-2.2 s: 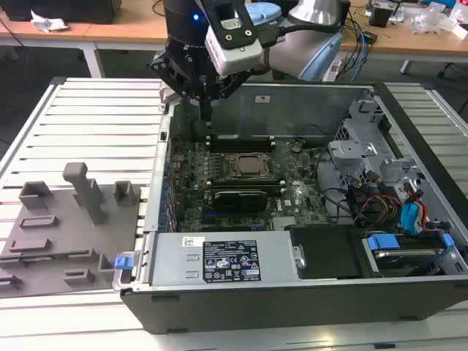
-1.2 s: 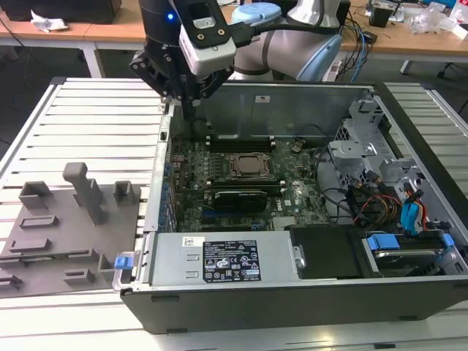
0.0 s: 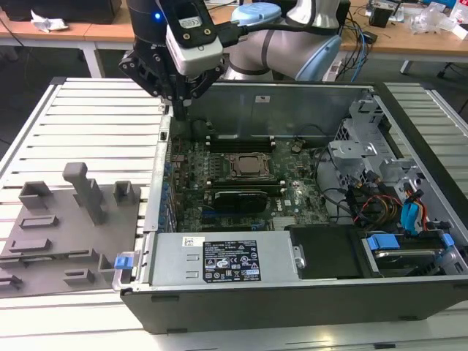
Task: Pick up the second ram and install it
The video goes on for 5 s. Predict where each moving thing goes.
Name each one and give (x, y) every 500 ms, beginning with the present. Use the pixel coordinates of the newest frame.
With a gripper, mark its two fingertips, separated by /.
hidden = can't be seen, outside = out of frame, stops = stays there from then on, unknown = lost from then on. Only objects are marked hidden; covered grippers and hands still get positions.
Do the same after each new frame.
black two-finger gripper: (178, 119)/(183, 119) (170, 120)/(176, 120) (162, 120)/(168, 120) (154, 120)/(160, 120) (146, 120)/(152, 120) (140, 120)/(146, 120) (134, 120)/(140, 120) (125, 120)/(131, 120) (115, 120)/(121, 120) (107, 120)/(113, 120) (97, 120)/(103, 120)

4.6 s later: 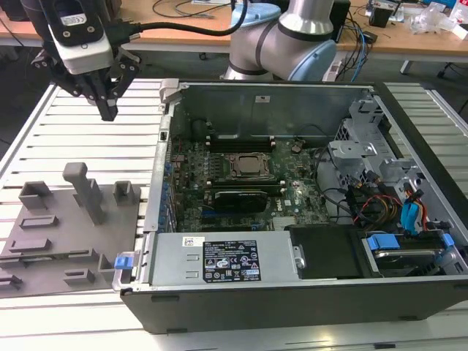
black two-finger gripper: (105, 120)/(111, 120) (95, 120)/(101, 120) (86, 120)/(91, 120) (78, 120)/(84, 120) (70, 120)/(76, 120) (61, 120)/(67, 120) (54, 120)/(60, 120) (48, 120)/(54, 120) (42, 120)/(48, 120) (35, 121)/(41, 121) (25, 128)/(31, 128)

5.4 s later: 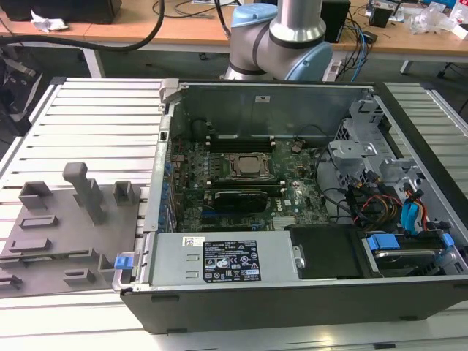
black two-finger gripper: (18, 135)/(23, 135) (13, 141)/(19, 141) (10, 146)/(16, 146) (5, 153)/(11, 153) (1, 162)/(5, 162) stops

